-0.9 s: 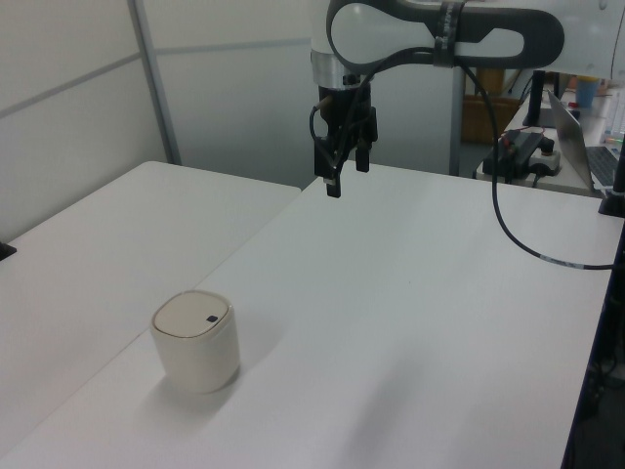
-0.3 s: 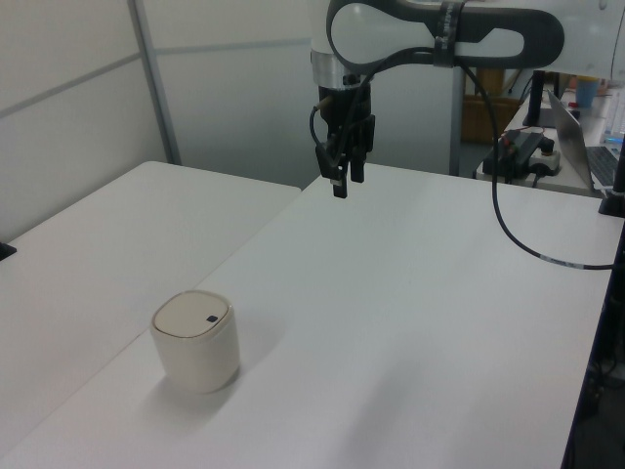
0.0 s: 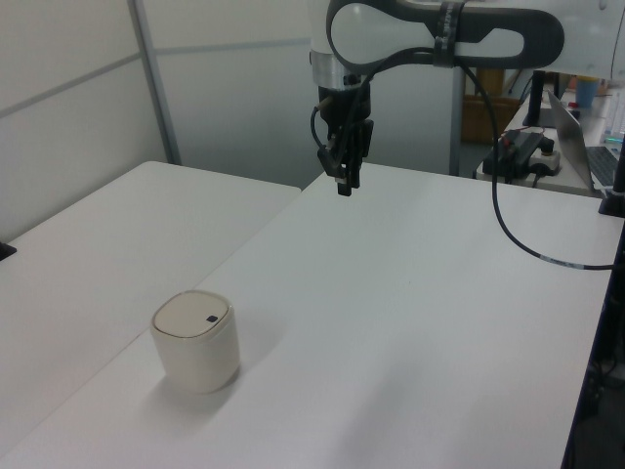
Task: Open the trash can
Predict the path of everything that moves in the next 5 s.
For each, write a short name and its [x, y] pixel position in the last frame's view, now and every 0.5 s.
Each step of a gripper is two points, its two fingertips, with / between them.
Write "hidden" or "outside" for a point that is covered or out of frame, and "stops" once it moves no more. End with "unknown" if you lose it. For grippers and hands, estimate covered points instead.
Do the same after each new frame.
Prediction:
cream trash can lid: [190, 314] [190, 314] [190, 314] [190, 314] [190, 314] [190, 315] [190, 314] [176, 297] [165, 285] stops
gripper: [353, 186]/[344, 195] [345, 196]/[344, 196] [293, 223]/[292, 223] [241, 245]/[241, 245] [214, 286]/[214, 286] [208, 309]/[208, 309] [209, 315]/[209, 315] [204, 288]/[203, 289] [236, 223]/[236, 223] [315, 197]/[315, 197] [335, 193]/[327, 201]

